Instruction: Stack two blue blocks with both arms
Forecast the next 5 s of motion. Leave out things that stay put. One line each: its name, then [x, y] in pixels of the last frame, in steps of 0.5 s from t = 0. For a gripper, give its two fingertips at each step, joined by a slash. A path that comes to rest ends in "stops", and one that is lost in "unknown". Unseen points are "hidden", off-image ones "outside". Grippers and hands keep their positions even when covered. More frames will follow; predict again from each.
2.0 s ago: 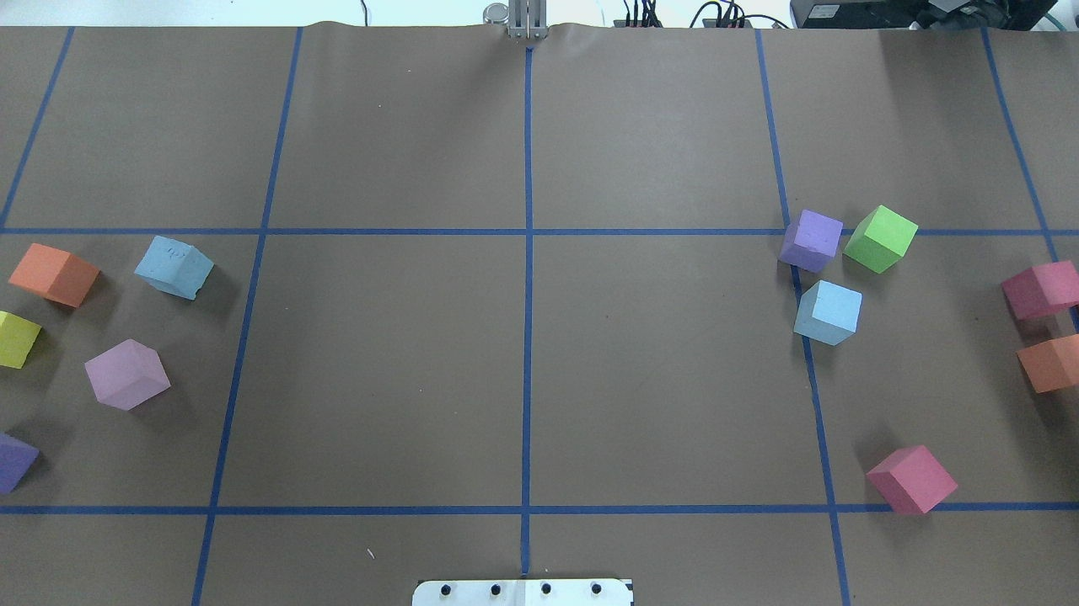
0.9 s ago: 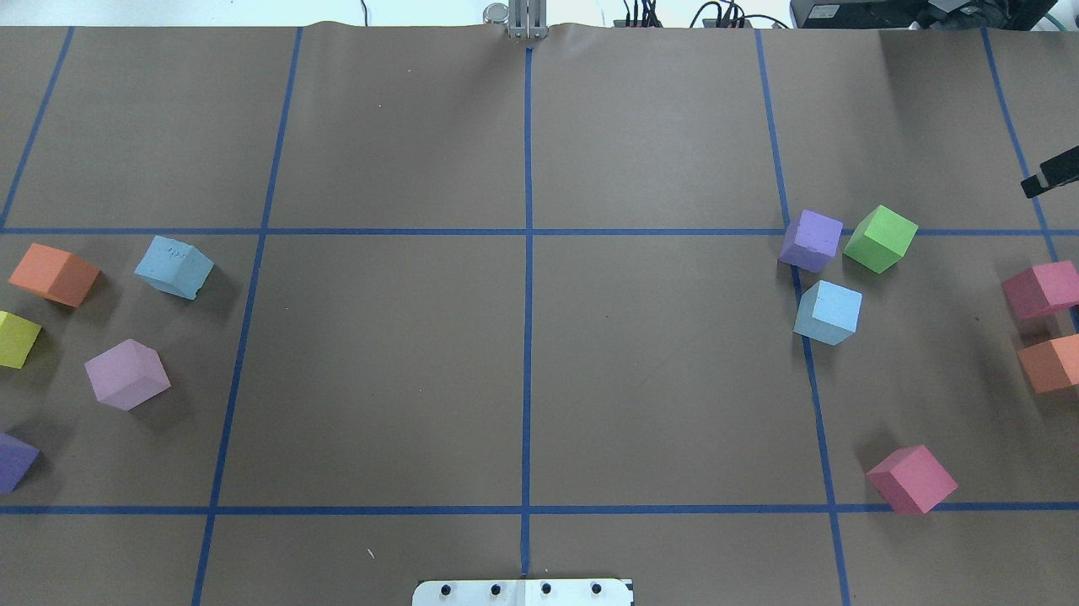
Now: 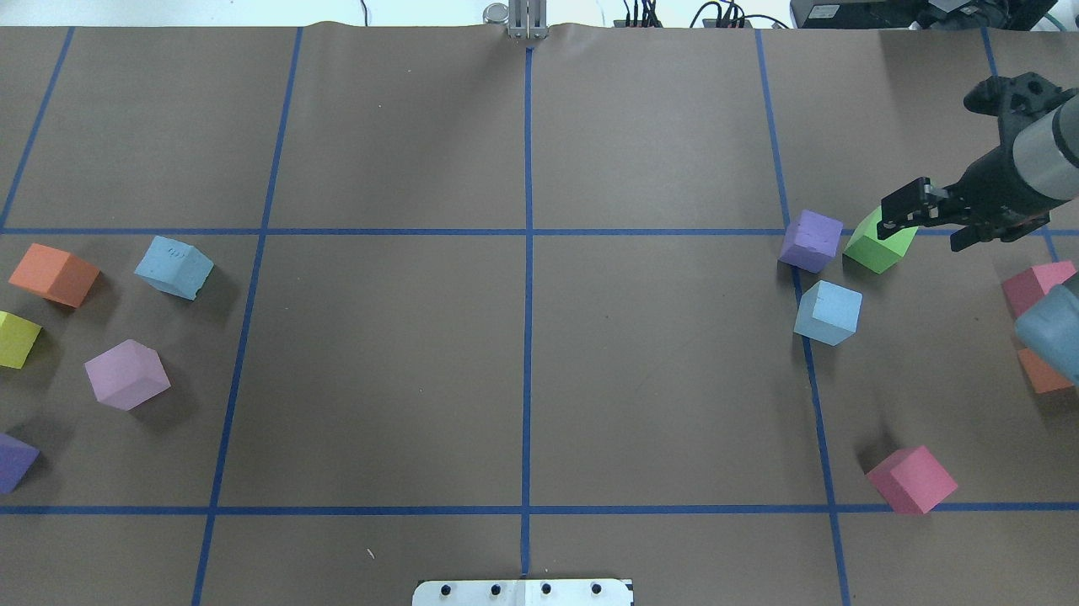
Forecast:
robot's left gripper: outside [18, 179]/[87, 186] [68, 200]/[134, 210] [78, 201]/[144, 211] [99, 213]/[161, 224] [127, 224]/[187, 234] [129, 223]/[188, 234] [129, 224]/[189, 234] [130, 228]/[189, 238] [140, 241]/[198, 253] [149, 253]/[205, 266]
robot's right gripper: [881, 234]/[949, 244] [859, 256]/[927, 270] [831, 275]/[897, 293] [808, 285]/[873, 301] [799, 288]/[863, 303] [800, 290]/[864, 304] [803, 291]/[865, 305] [801, 292]/[861, 306] [798, 296]/[856, 309] stops

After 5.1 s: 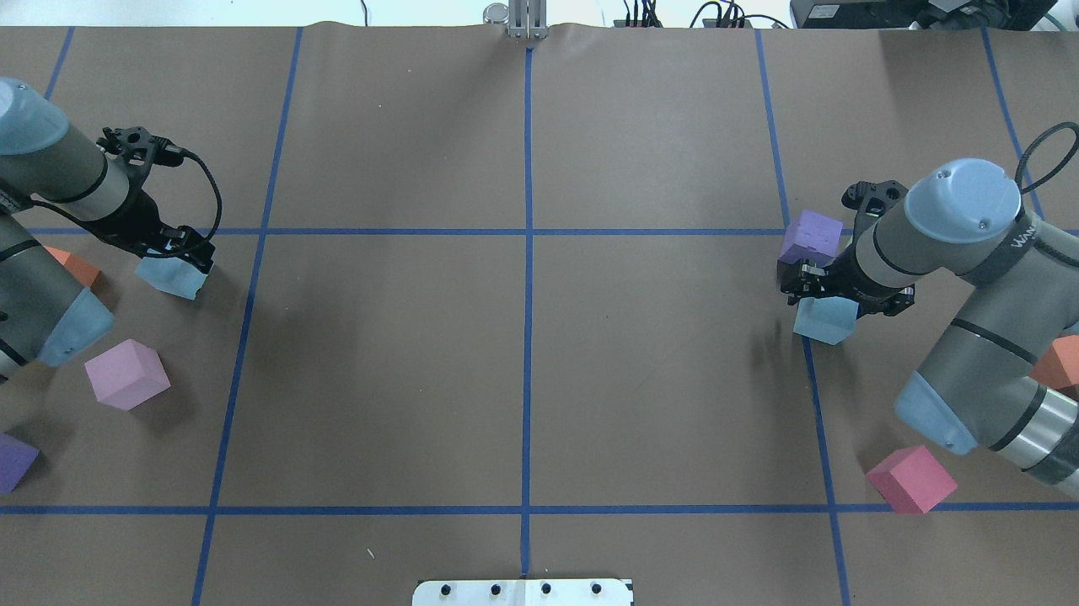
light blue block: [174, 268] [174, 268] [174, 268] [174, 269] [178, 258] [191, 241] [208, 223] [244, 203] [261, 193] [285, 192] [310, 190]
light blue block: [826, 311] [820, 310] [809, 308] [802, 307] [771, 299] [697, 302] [611, 309] [556, 300] [529, 303] stops
robot's left gripper: [149, 253]/[205, 266] [149, 255]/[203, 268] [152, 260]/[198, 271] [156, 265]/[190, 272] [162, 255]/[194, 262] [167, 236]/[201, 240] [197, 220]/[233, 218] [228, 203]/[265, 196] [244, 193]/[281, 184] [258, 186]/[295, 175] [290, 192]/[327, 179]
robot's right gripper: [793, 300]/[851, 313] [790, 304]/[844, 316] [791, 305]/[828, 313] [786, 303]/[820, 310] [763, 296]/[798, 302] [662, 296]/[698, 300] [586, 305]/[622, 307] [537, 294]/[573, 296] [514, 302]/[549, 303] stops

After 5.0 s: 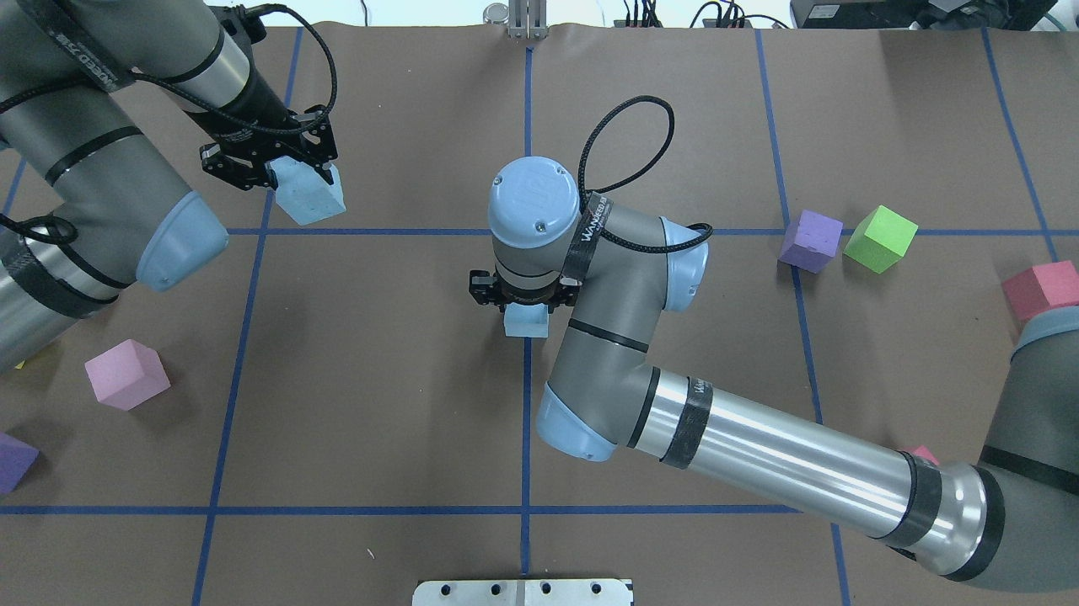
light blue block: [307, 190] [348, 195] [395, 219] [430, 239] [464, 259] [499, 279] [510, 286] [519, 291] stops
robot's left gripper: [288, 192]/[325, 180] [327, 194]/[364, 180] [375, 218]/[412, 206] [447, 232]/[484, 224] [469, 243]/[506, 241] [485, 277]/[522, 278] [502, 284]/[538, 285] [500, 286]/[536, 287] [493, 284]/[548, 285] [488, 273]/[554, 273] [414, 207]/[484, 211]
robot's right gripper: [509, 306]/[548, 306] [504, 278]/[567, 281] [560, 248]/[624, 253] [599, 225]/[665, 228] [620, 212]/[687, 214] [629, 204]/[696, 207] [632, 205]/[699, 207] [632, 205]/[699, 208] [632, 205]/[699, 208] [635, 202]/[703, 204] [686, 173]/[754, 179]

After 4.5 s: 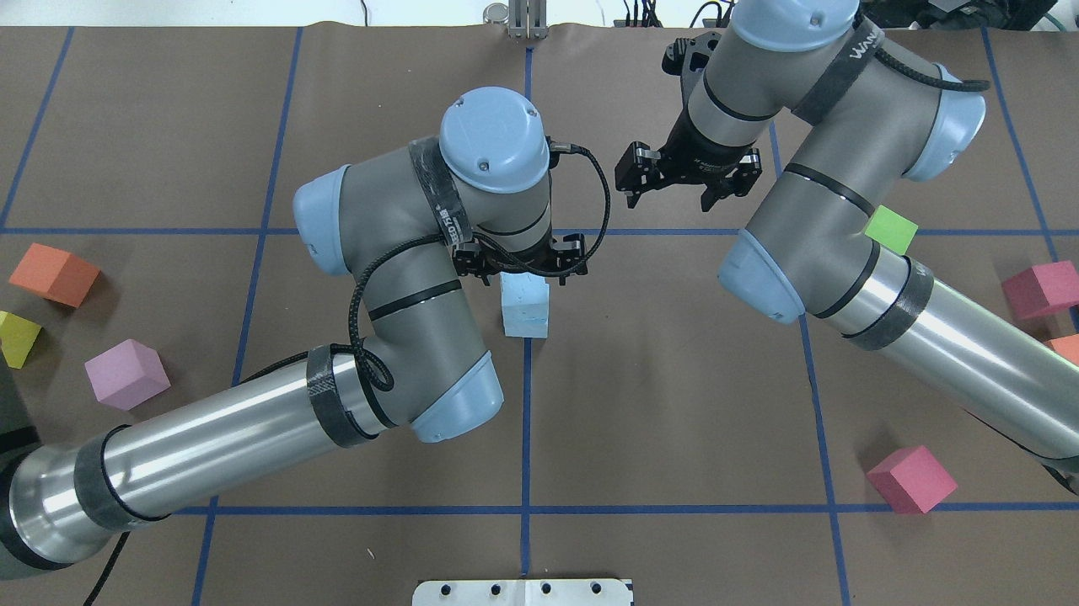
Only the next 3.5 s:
robot's left gripper: [485, 269]/[552, 270] [405, 201]/[475, 205] [249, 107]/[320, 122] [5, 31]/[77, 53] outside outside outside outside
robot's right gripper: [637, 200]/[705, 203] [694, 168]/[762, 175] [863, 114]/[932, 119] [971, 113]/[1044, 122] [1070, 157]/outside outside stops

